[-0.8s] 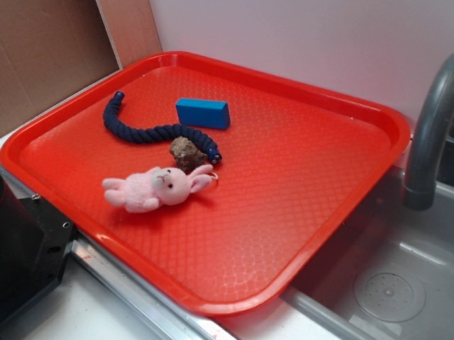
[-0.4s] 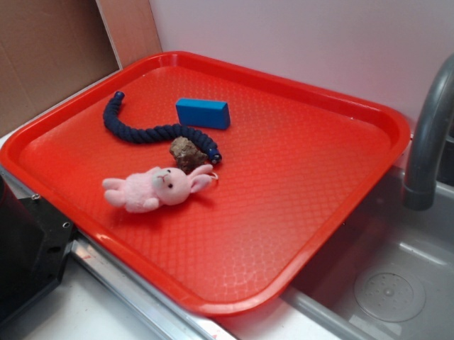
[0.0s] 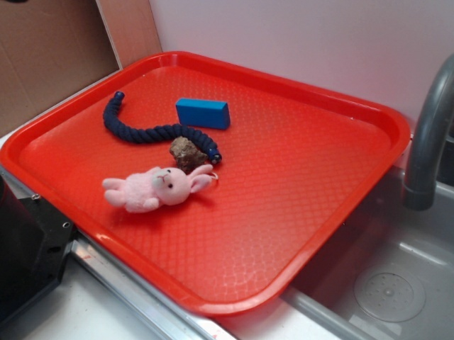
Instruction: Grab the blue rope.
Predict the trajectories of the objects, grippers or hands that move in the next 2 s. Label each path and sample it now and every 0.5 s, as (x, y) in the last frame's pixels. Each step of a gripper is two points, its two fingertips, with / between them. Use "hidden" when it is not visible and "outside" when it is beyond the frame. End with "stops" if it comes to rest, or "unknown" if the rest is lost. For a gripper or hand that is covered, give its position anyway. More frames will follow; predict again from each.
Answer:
robot's right gripper: outside outside/(50, 10) (45, 70)/(103, 51) (85, 125)/(132, 104) (113, 136)/(140, 122)

